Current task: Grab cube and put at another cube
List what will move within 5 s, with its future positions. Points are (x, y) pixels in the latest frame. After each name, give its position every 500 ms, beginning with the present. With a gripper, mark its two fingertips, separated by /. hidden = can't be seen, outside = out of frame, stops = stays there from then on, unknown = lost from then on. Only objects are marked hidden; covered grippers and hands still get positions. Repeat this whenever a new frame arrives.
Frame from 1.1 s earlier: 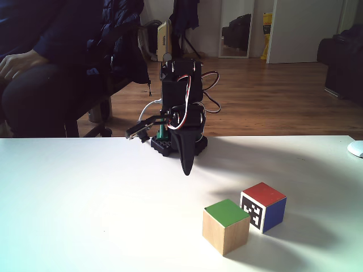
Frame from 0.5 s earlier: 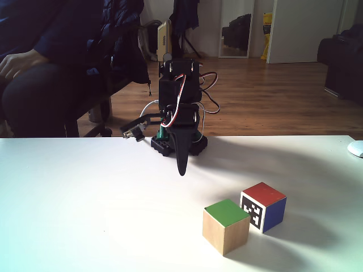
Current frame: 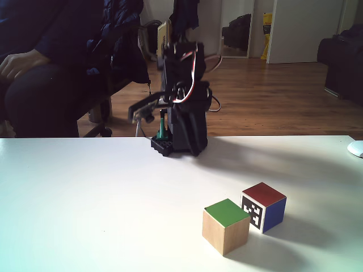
wooden cube with green top: (226, 226) (226, 226) (226, 226) (226, 226) (226, 226) (226, 226) (224, 224) (230, 213) (248, 186) (259, 168) (261, 167)
gripper: (196, 159)/(201, 155) (202, 153)/(214, 152) (220, 165)/(246, 174) (220, 193)/(250, 219) (219, 206)/(248, 236) (212, 211)/(240, 241) (212, 218)/(235, 245) (213, 218)/(230, 238) (236, 187)/(256, 204) (248, 162)/(269, 176) (247, 164)/(268, 178)

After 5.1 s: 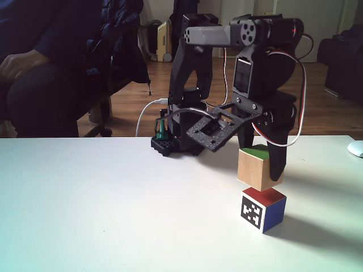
wooden cube with green top: (261, 167) (264, 170) (266, 174) (267, 178) stops
gripper: (250, 166)/(271, 179) (251, 171)/(271, 186) (254, 176)/(274, 191) (256, 179)/(276, 195) (255, 185)/(282, 208) (254, 177)/(286, 205) (255, 144)/(292, 159) (208, 118)/(223, 109) (196, 145)/(199, 136) (188, 171)/(188, 171) (188, 179)/(188, 179)

